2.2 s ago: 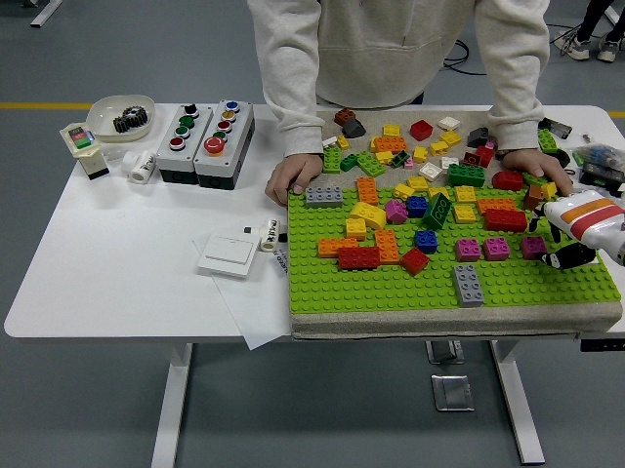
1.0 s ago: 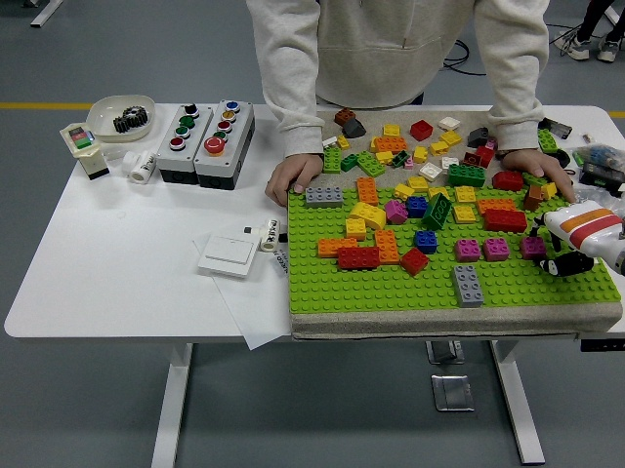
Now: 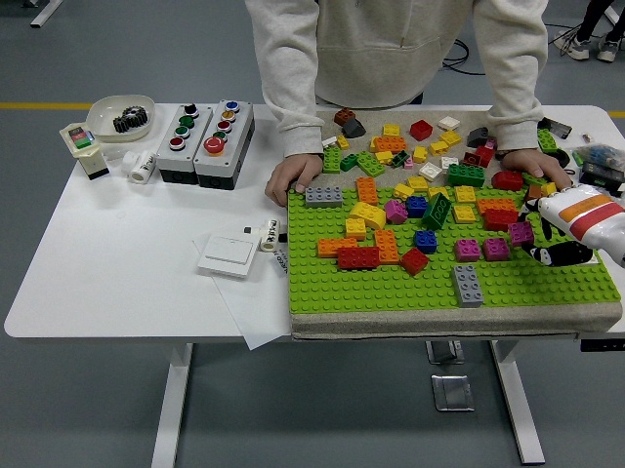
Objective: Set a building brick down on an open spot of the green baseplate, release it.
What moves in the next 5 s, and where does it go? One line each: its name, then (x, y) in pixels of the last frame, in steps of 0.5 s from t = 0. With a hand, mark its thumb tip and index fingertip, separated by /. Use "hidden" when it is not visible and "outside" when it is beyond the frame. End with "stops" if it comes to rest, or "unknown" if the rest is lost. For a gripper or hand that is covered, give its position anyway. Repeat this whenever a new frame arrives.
magenta square building brick: (520, 234) (482, 263) (475, 278) stops
white and black robot hand: (522, 246)/(519, 222) (485, 277)/(478, 253) (478, 290)/(470, 265) (475, 290)/(467, 264) (474, 290)/(467, 265) (474, 290)/(467, 264) (475, 290)/(468, 265) (476, 290)/(469, 264) (476, 293)/(463, 257) (483, 288)/(466, 241) (487, 278)/(473, 223)

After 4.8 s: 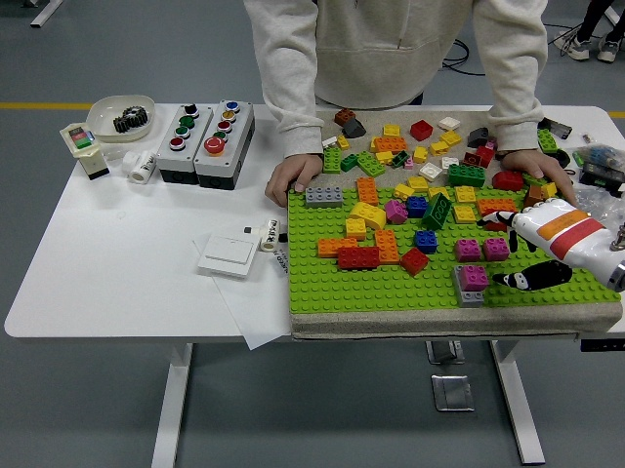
white and black robot hand: (493, 278)/(478, 223) (478, 278)/(467, 222) (476, 286)/(469, 262) (471, 299)/(468, 282) (471, 308)/(467, 291) (472, 315)/(468, 296) (468, 316)/(465, 295) (465, 317)/(462, 296) (465, 317)/(462, 296) (466, 318)/(463, 297) (465, 310)/(462, 287)

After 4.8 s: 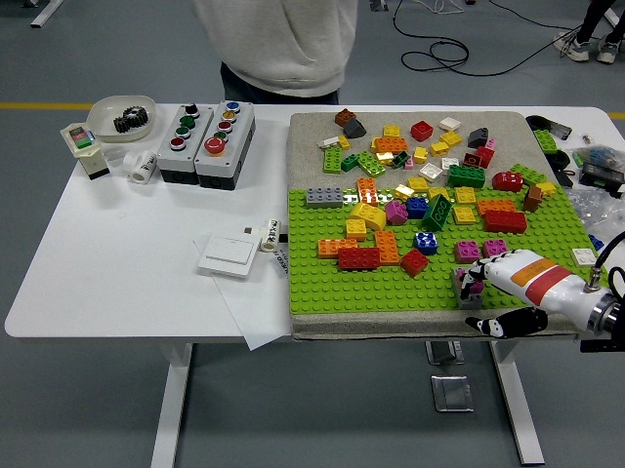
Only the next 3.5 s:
white and black robot hand: (466, 320)/(463, 298) (464, 295)/(461, 271) (485, 214)/(487, 178) (554, 136)/(560, 109) (607, 185)/(600, 100) stops

